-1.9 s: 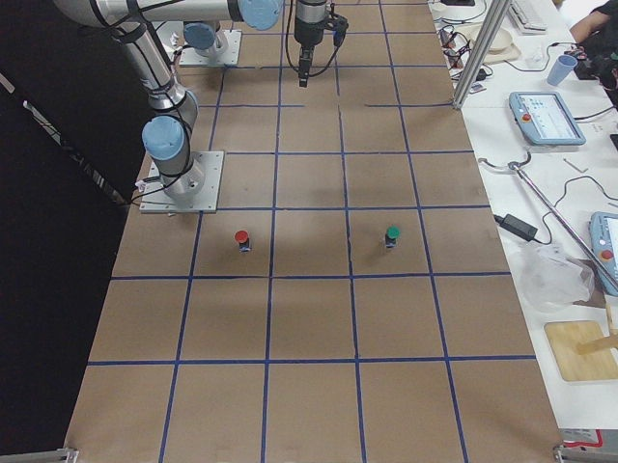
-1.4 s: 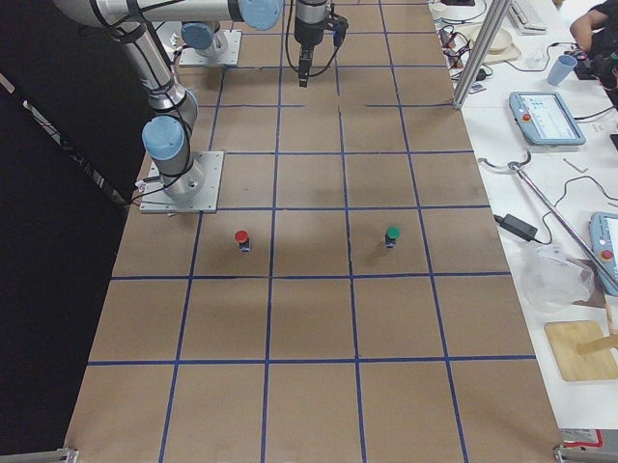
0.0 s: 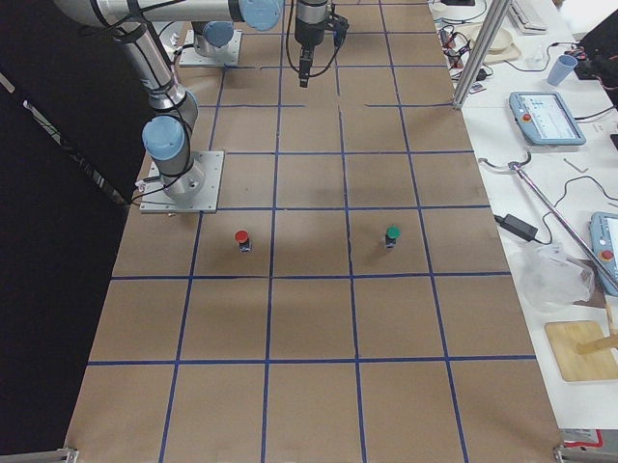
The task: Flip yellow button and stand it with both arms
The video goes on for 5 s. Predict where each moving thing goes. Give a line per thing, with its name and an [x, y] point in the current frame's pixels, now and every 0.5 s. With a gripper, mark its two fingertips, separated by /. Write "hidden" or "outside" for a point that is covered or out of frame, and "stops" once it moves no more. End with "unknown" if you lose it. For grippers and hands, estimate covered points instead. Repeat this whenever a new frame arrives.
robot's left gripper: outside outside outside/[314, 2] outside/[310, 6] outside/[307, 7] [314, 0]/[308, 7] [314, 2]/[308, 8] [312, 3]/[308, 9] [313, 4]/[309, 9] [313, 5]/[310, 9] outside/[311, 3]

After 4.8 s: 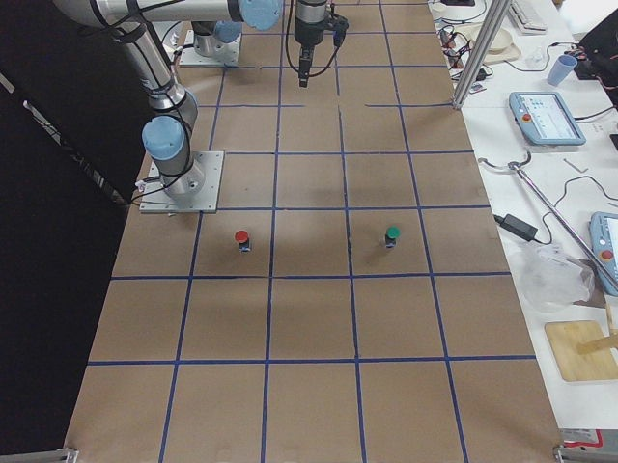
robot's left gripper: [314, 1]/[311, 5] [314, 1]/[311, 4] [324, 10]/[321, 9] [332, 5]/outside outside outside stops
robot's right gripper: [307, 67]/[303, 86] [308, 65]/[306, 85] [309, 63]/[305, 82] [312, 51]/[300, 75] [332, 24]/[307, 41] [351, 17]/[321, 24] [352, 6]/[322, 5] [341, 2]/[312, 1] [337, 0]/outside outside outside

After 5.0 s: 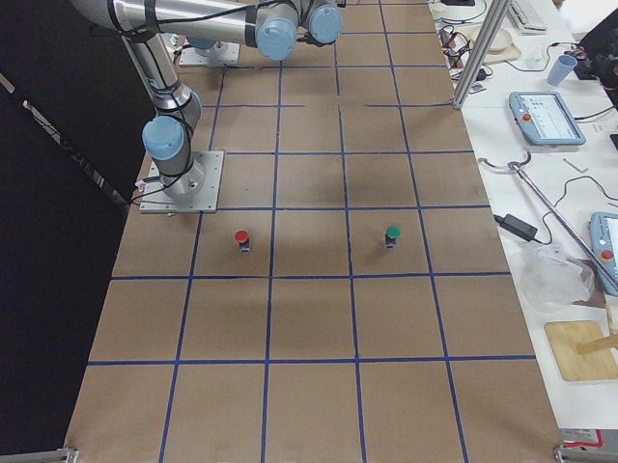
yellow push button: hidden hidden hidden hidden hidden hidden [305, 72] [308, 120] [311, 162] [317, 186] [322, 211]
robot's left gripper: outside outside outside outside outside outside [330, 1]/outside outside outside outside outside
robot's right gripper: outside outside outside outside outside [318, 29]/[306, 32] [307, 70]/[298, 78] [307, 108]/[305, 119] [313, 151]/[317, 161] [322, 177]/[330, 186] [324, 205]/[334, 212]

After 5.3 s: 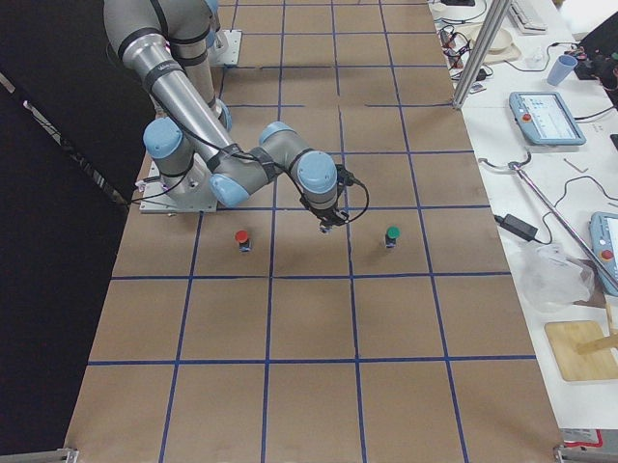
robot's right gripper: [320, 216]/[331, 222] [317, 228]/[328, 233] [317, 230]/[329, 235] [318, 231]/[330, 235] [318, 231]/[330, 235] [315, 226]/[339, 235] [317, 215]/[343, 228] [320, 181]/[338, 204] [322, 141]/[322, 167] [324, 96]/[318, 118] [319, 64]/[312, 84]

